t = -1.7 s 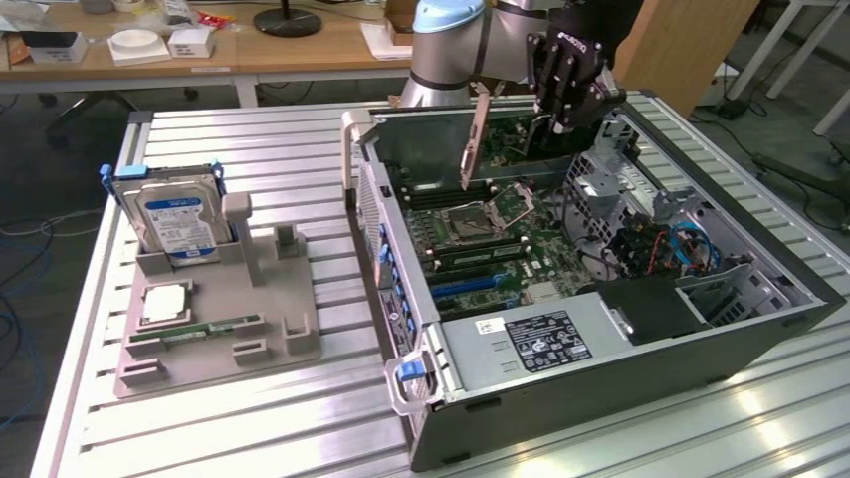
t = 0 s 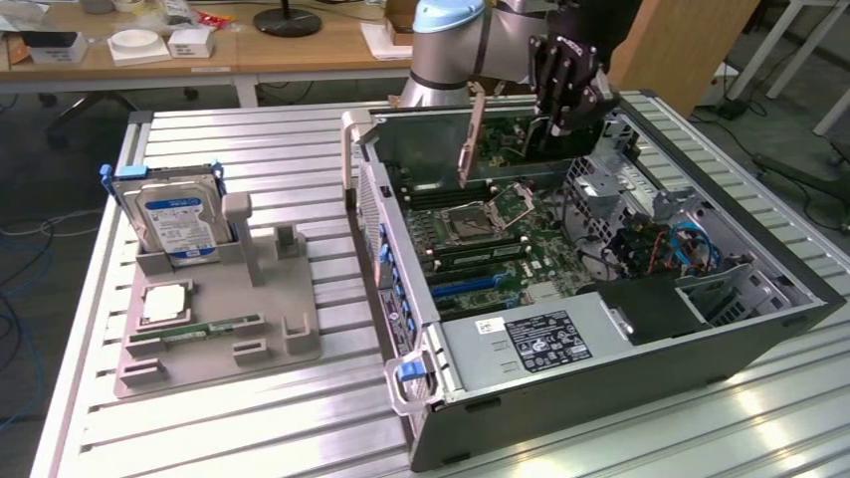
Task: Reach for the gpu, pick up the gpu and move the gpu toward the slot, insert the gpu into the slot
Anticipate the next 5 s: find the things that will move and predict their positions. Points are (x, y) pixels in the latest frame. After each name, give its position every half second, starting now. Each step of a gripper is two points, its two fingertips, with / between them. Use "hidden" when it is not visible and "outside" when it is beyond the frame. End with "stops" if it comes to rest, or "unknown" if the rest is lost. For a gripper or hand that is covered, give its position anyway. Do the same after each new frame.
green graphics card: (534, 138) (533, 140) (532, 142) (531, 144) (531, 145) (531, 147) (530, 149) (529, 151) (529, 154) (528, 157) (527, 160)
gripper: (539, 143)/(545, 152) (538, 145)/(545, 154) (537, 147)/(544, 156) (536, 149)/(543, 159) (535, 151)/(542, 160) (535, 151)/(541, 160) (534, 153)/(541, 162) (533, 157)/(539, 166) (532, 159)/(539, 168) stops

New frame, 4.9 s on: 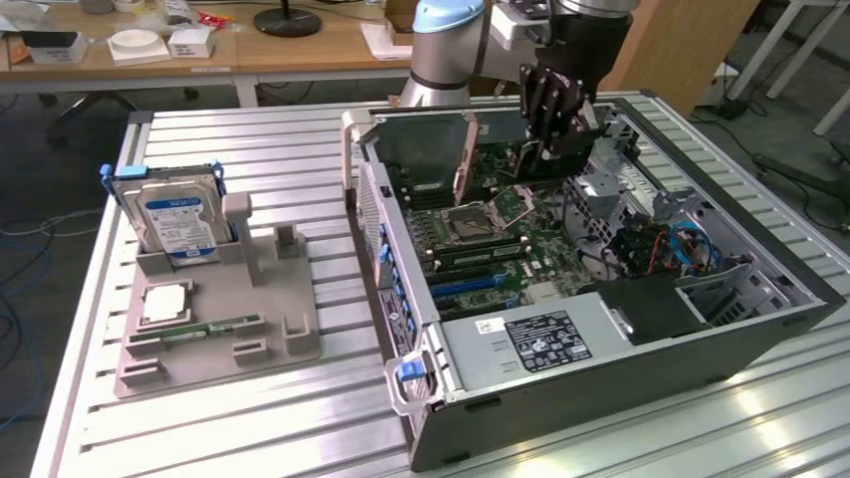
green graphics card: (527, 159) (526, 164) (525, 168) (525, 173) (523, 179) (520, 185) (519, 190) (518, 193) (511, 196) (505, 201) (502, 207)
gripper: (530, 165)/(536, 174) (529, 166)/(536, 176) (528, 169)/(535, 179) (528, 177)/(534, 187) (526, 184)/(532, 194) (524, 190)/(530, 199) (523, 194)/(529, 203) (522, 196)/(528, 206) (516, 199)/(522, 209) (512, 204)/(517, 214) (514, 214)/(519, 224)

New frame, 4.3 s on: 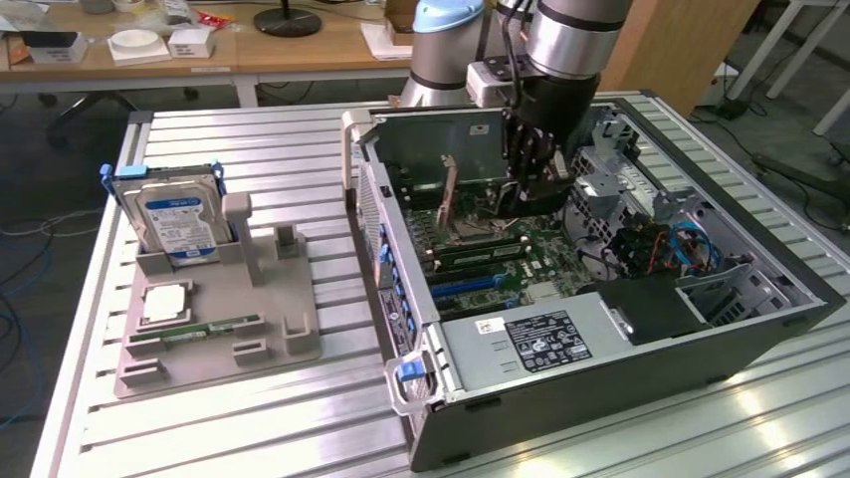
green graphics card: (506, 198) (503, 204) (500, 211) (497, 218) (486, 227) (484, 234) (483, 240) (482, 245) (481, 246) (479, 248) (475, 252)
gripper: (511, 201)/(517, 211) (514, 210)/(519, 221) (506, 217)/(512, 227) (500, 223)/(506, 233) (492, 229)/(498, 240) (489, 237)/(494, 247) (489, 243)/(494, 254) (488, 247)/(493, 258) (486, 250)/(491, 260) stops

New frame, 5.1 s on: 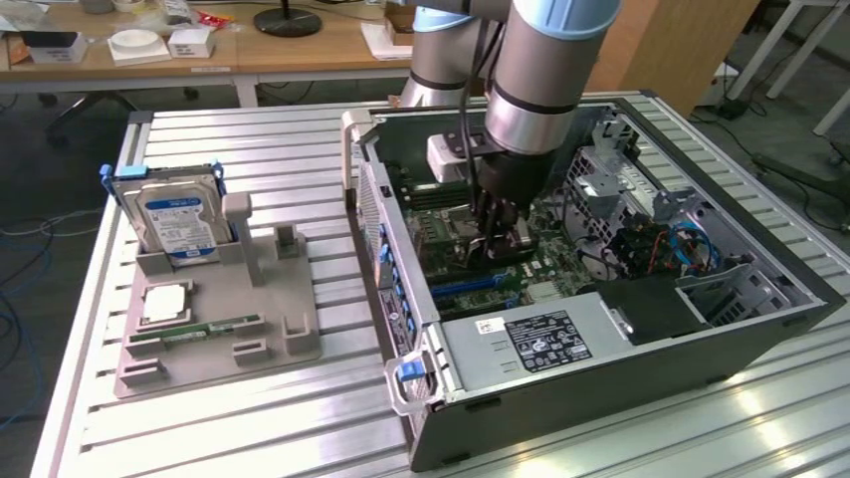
gripper: (481, 254)/(486, 265) (479, 259)/(483, 269) (476, 262)/(480, 272) stops

